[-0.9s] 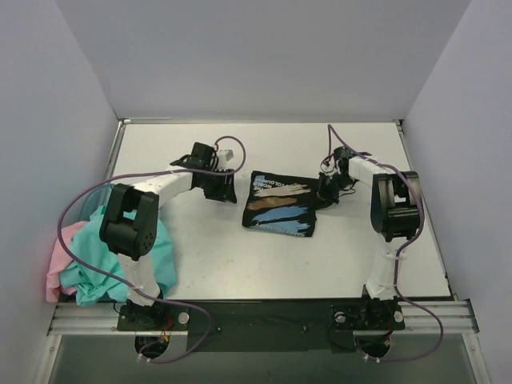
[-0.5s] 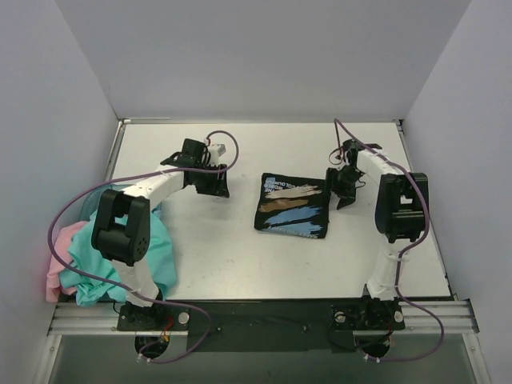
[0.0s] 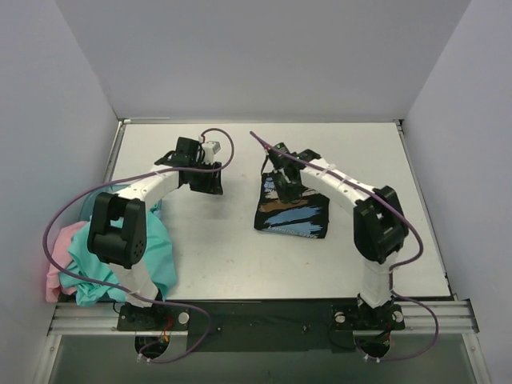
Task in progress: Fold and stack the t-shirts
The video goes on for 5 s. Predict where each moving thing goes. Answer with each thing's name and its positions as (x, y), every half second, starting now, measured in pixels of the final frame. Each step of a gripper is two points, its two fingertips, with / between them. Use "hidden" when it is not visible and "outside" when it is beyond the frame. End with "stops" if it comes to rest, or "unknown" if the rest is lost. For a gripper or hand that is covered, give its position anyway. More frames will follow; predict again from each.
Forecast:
folded black printed t-shirt: (294, 206) (304, 202) (341, 215) (381, 236) (399, 250) (407, 258) (402, 255) (401, 255) (400, 254) stops
robot's left gripper: (212, 191)/(222, 193) (206, 189)/(217, 191) (203, 188)/(214, 190) (198, 172)/(210, 174) (192, 164)/(203, 166) (191, 164)/(203, 166) (190, 165)/(202, 167) (189, 167)/(201, 169) (187, 169)/(199, 171) (187, 172)/(199, 174) (178, 178)/(191, 182)
robot's right gripper: (285, 202)/(287, 201) (292, 206)/(294, 205) (335, 223)/(336, 222) (376, 248)/(378, 247) (390, 263)/(392, 263) (395, 268)/(397, 268) (386, 238)/(397, 240) (368, 213)/(376, 213) (354, 227)/(357, 227) (353, 223)/(365, 224) (345, 177)/(363, 178)

